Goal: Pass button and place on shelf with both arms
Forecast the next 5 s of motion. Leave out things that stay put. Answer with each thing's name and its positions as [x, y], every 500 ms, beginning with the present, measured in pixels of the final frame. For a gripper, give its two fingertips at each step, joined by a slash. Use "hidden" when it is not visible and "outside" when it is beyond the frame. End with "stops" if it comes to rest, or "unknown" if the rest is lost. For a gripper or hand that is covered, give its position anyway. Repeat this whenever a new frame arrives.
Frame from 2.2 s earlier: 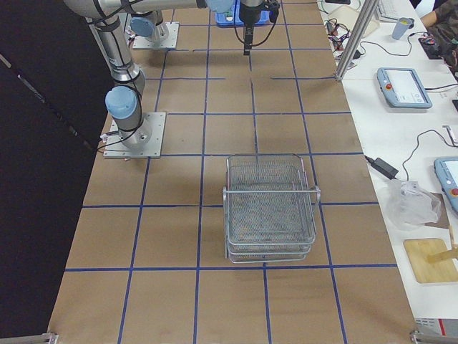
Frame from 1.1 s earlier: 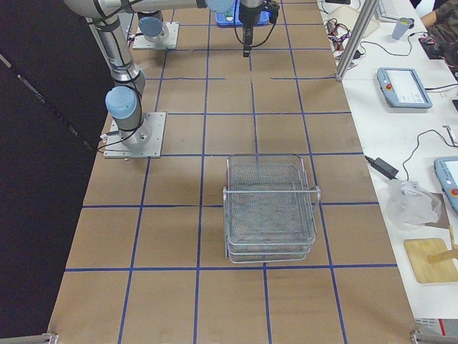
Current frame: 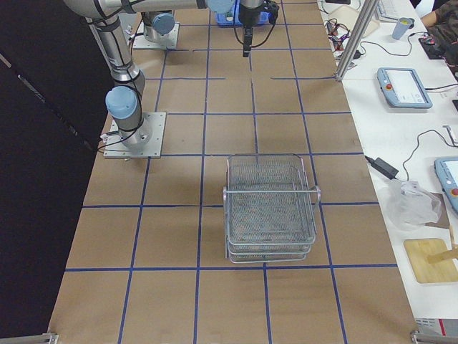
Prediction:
robot's left gripper: outside [248, 5]/[236, 7] [247, 9]/[235, 11] [244, 8]/[234, 10] [241, 10]/[235, 11] [242, 10]/[238, 10] [247, 5]/[242, 6] [255, 12]/[249, 13] [260, 24]/[254, 24] stops
robot's right gripper: [245, 42]/[245, 57] [245, 42]/[245, 57] [245, 42]/[245, 57] [245, 42]/[245, 57] [245, 42]/[245, 57] [245, 43]/[245, 57] [246, 36]/[246, 52] [247, 34]/[252, 51] [249, 34]/[264, 50] [249, 33]/[271, 40] [250, 23]/[272, 26]

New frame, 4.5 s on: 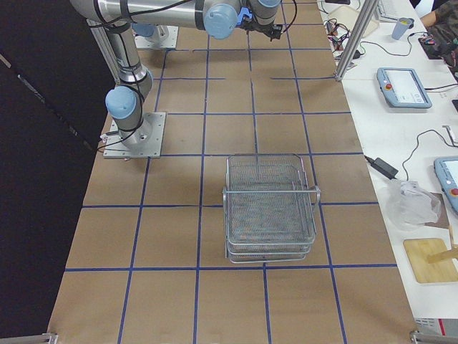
red push button: hidden hidden hidden hidden hidden hidden hidden [250, 7] [250, 7] [253, 31] [258, 79]
robot's left gripper: [262, 25]/[255, 24] [261, 23]/[253, 23] [259, 19]/[251, 19] [260, 16]/[252, 16] [261, 16]/[253, 16] [261, 15]/[253, 15] [260, 13]/[251, 14] [258, 11]/[249, 12] [259, 9]/[248, 10] outside/[244, 2] outside/[248, 0]
robot's right gripper: [250, 33]/[271, 39] [250, 22]/[272, 26] [246, 19]/[268, 22] [243, 16]/[265, 19] [242, 12]/[264, 15] [240, 8]/[262, 11] [240, 4]/[262, 7] [246, 5]/[257, 7] [247, 6]/[255, 7] [248, 9]/[256, 11] [258, 55]/[265, 59]

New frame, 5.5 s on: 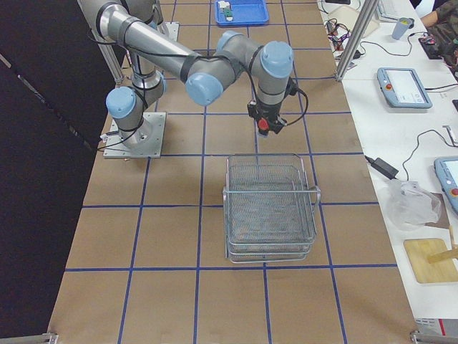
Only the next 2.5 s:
red push button: [263, 127] [264, 144] [265, 161] [266, 177] stops
robot's right gripper: [260, 132]/[268, 137] [259, 170]/[267, 175] [259, 172]/[270, 179] [256, 143]/[275, 158] [252, 78]/[263, 94] [246, 40]/[248, 55]

